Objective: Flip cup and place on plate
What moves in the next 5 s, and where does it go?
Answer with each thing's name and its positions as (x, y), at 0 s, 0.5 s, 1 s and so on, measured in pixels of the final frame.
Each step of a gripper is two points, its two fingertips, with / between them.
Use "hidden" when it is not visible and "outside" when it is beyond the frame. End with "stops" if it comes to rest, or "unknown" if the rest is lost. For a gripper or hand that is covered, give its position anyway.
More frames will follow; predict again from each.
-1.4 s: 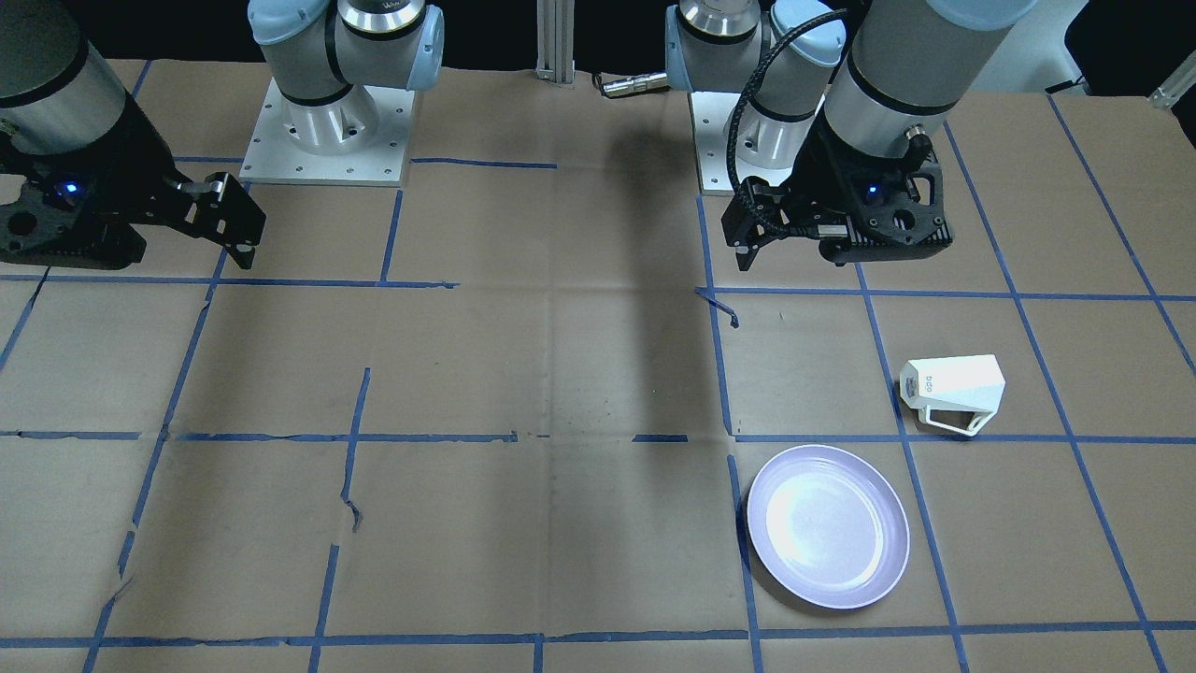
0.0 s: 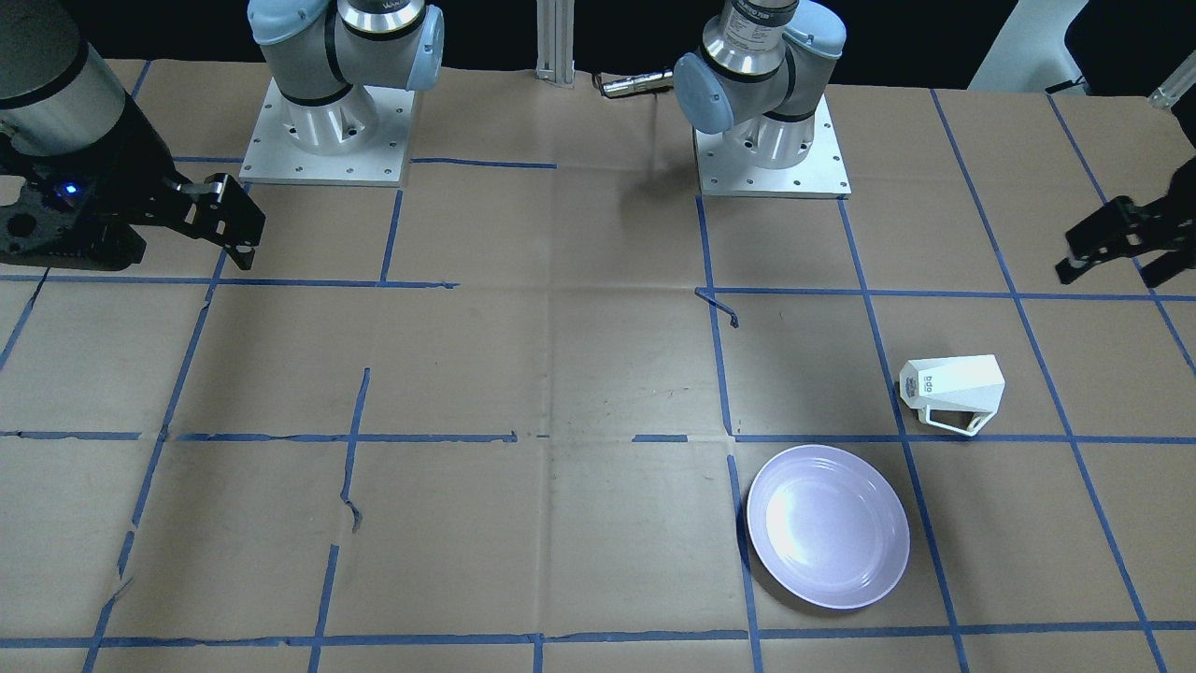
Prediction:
white angular cup with handle: (953, 391) (953, 391) (953, 391) (953, 391) (953, 391) (953, 391) (977, 376) (1001, 360) (974, 372) (946, 384) (912, 413)
robot's left gripper: (1128, 283)/(1049, 281) (1192, 296)/(1129, 286) (1112, 350)/(1093, 326) (1023, 389)/(1032, 357) (972, 391)/(996, 361) (969, 392)/(989, 370) (979, 381)/(981, 378) (1046, 334)/(1048, 332) (1065, 296)/(1066, 295) (963, 369)/(961, 369) (891, 402)/(887, 403)

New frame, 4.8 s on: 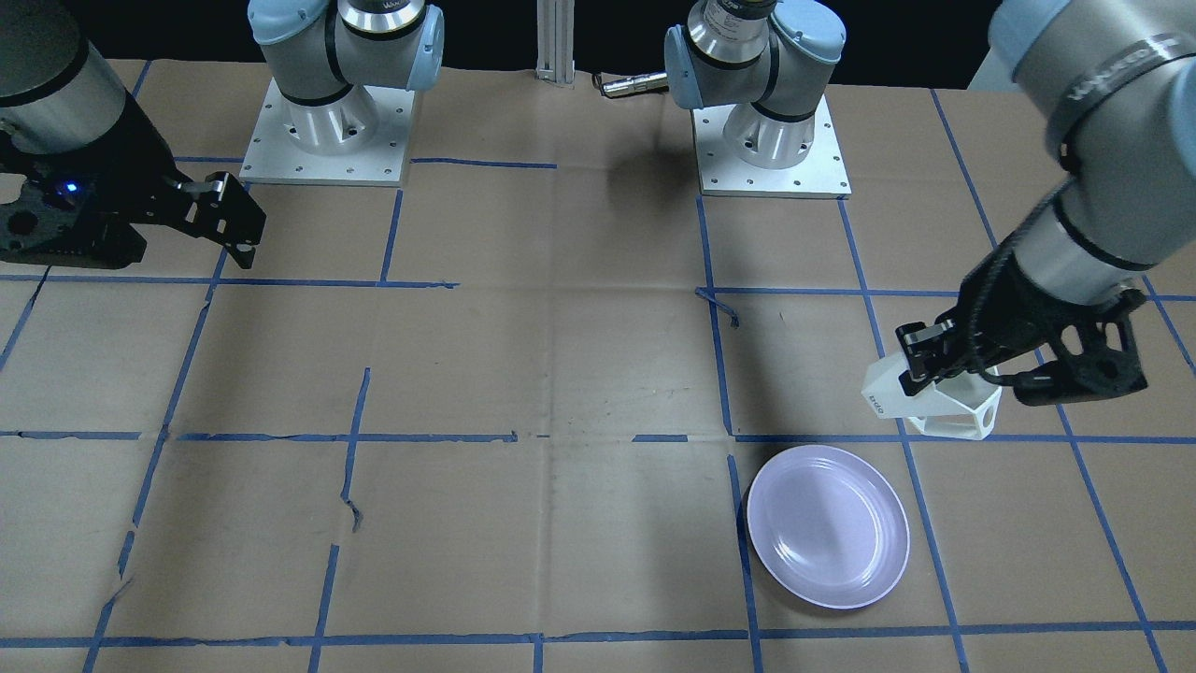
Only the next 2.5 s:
white angular cup with handle: (927, 393) (878, 459) (860, 498) (852, 513) stops
robot's left gripper: (906, 391)/(902, 391) (859, 445)/(855, 446) (823, 506)/(820, 506) (831, 515)/(810, 518) (868, 429)/(795, 439) (825, 309)/(742, 309)

